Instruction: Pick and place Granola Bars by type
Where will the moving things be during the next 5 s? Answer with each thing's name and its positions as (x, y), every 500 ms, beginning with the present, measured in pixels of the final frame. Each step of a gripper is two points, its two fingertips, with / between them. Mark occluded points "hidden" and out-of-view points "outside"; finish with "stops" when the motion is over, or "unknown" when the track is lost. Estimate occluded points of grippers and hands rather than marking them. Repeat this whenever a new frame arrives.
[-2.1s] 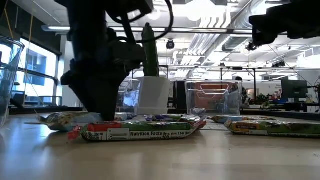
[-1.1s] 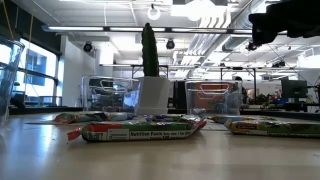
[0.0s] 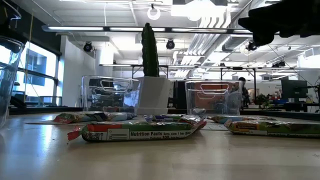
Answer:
red and green granola bar: (82, 118) (82, 118) (82, 118) (81, 118) (79, 118) (80, 117) (114, 63) (114, 78) (114, 93) (114, 104) (113, 111)
robot's left gripper: outside outside (84, 17)/(94, 8) (86, 88)/(97, 90) (77, 115)/(89, 118) (82, 118)/(88, 119) (113, 64)/(117, 64) (108, 76)/(112, 77) (112, 93)/(115, 93) (109, 105)/(111, 105) (113, 98)/(116, 98)
robot's right gripper: (247, 14)/(240, 20) (244, 17)/(238, 22) (241, 21)/(236, 25) (241, 23)/(236, 27) (242, 27)/(236, 31) stops

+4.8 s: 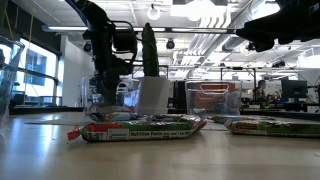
red and green granola bar: (138, 130) (138, 130) (138, 130) (138, 130) (140, 128) (141, 125) (128, 77) (130, 47) (117, 78) (112, 97) (111, 105)
robot's left gripper: (111, 105)/(114, 105) (124, 68)/(128, 66) (138, 31)/(139, 21) (142, 86)/(142, 82) (137, 125)/(136, 126) (134, 141)/(135, 145) (131, 86)/(131, 87) (133, 43)/(134, 44) (107, 83)/(109, 86) (102, 95)/(103, 97) (106, 70)/(108, 72)
robot's right gripper: (243, 26)/(237, 31) (243, 24)/(237, 29) (243, 24)/(237, 29) (243, 25)/(237, 30) (243, 31)/(236, 36) (243, 32)/(236, 37) (243, 32)/(236, 37) (242, 32)/(236, 37) (243, 36)/(236, 40) (238, 43)/(232, 46) (192, 59)/(189, 57)

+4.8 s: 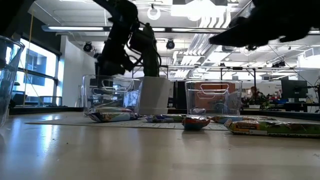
purple granola bar: (167, 118) (167, 118) (168, 118) (168, 118) (174, 110) (189, 90) (204, 70) (211, 84) (209, 107) (209, 111) (209, 111)
robot's left gripper: (98, 85)/(99, 87) (131, 40)/(134, 41) (140, 16)/(142, 16) (141, 16)/(142, 16) (141, 16)/(142, 16) (141, 16)/(142, 16) (141, 16)/(142, 16) (140, 16)/(141, 14) (140, 16)/(142, 14) (130, 6)/(130, 0) (104, 54)/(105, 51)
robot's right gripper: (213, 40)/(209, 41) (164, 81)/(163, 78) (166, 102)/(163, 100) (169, 115)/(167, 112) (176, 124)/(174, 122) (173, 83)/(173, 83) (201, 58)/(202, 57) (207, 93)/(209, 92) (204, 93)/(205, 92) (193, 67)/(195, 66) (187, 48)/(188, 48)

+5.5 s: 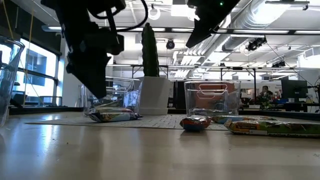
blue and purple granola bar: (114, 117) (114, 117) (116, 116) (117, 116) (118, 116) (122, 116) (132, 117) (142, 117) (146, 119) stops
robot's left gripper: (102, 97)/(105, 96) (109, 112)/(112, 112) (111, 113)/(114, 113) (110, 114)/(112, 115) (110, 113)/(113, 115) (115, 114)/(116, 114) (116, 113)/(116, 113) (135, 96)/(135, 96) (151, 72)/(151, 72) (133, 83)/(130, 83) (154, 84)/(136, 91)
robot's right gripper: (187, 47)/(188, 47) (186, 46)/(187, 46) (185, 45)/(187, 46) (185, 45)/(187, 46) (185, 45)/(187, 46) (185, 45)/(187, 46) (185, 45)/(187, 46) (185, 45)/(187, 46) (212, 38)/(213, 40) (198, 45)/(197, 48) (198, 44)/(198, 48)

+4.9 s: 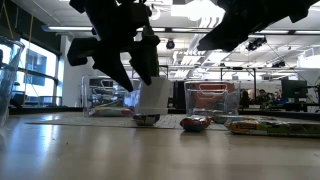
blue and purple granola bar: (146, 120) (154, 120) (162, 120) (173, 101) (185, 83) (197, 67) (212, 64) (216, 96) (216, 108) stops
red and blue granola bar: (195, 123) (203, 123) (209, 123) (210, 123) stops
blue and orange granola bar: (242, 120) (246, 120) (250, 120) stops
patterned paper mat: (150, 121) (155, 121) (158, 121) stops
robot's left gripper: (149, 84)/(132, 90) (156, 116)/(138, 126) (173, 103)/(156, 111) (166, 118)/(149, 125) (160, 121)/(154, 123) (203, 57)/(203, 60) (215, 56)/(217, 56) (210, 83)/(213, 84) (209, 53)/(215, 51) outside outside
robot's right gripper: (198, 44)/(198, 48) (197, 41)/(197, 45) (198, 42)/(197, 46) (198, 43)/(197, 47) (198, 40)/(197, 44) (221, 1)/(222, 6) (241, 15)/(243, 16) (247, 30)/(247, 32) (288, 55)/(281, 63) outside outside

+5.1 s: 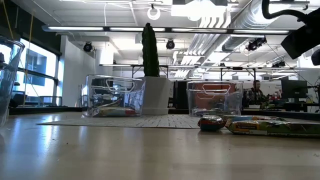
orange-tipped granola bar: hidden hidden hidden hidden hidden hidden (305, 89) hidden (16, 16) hidden hidden
robot's right gripper: outside outside outside outside outside outside outside (163, 7)/(164, 12) outside outside outside

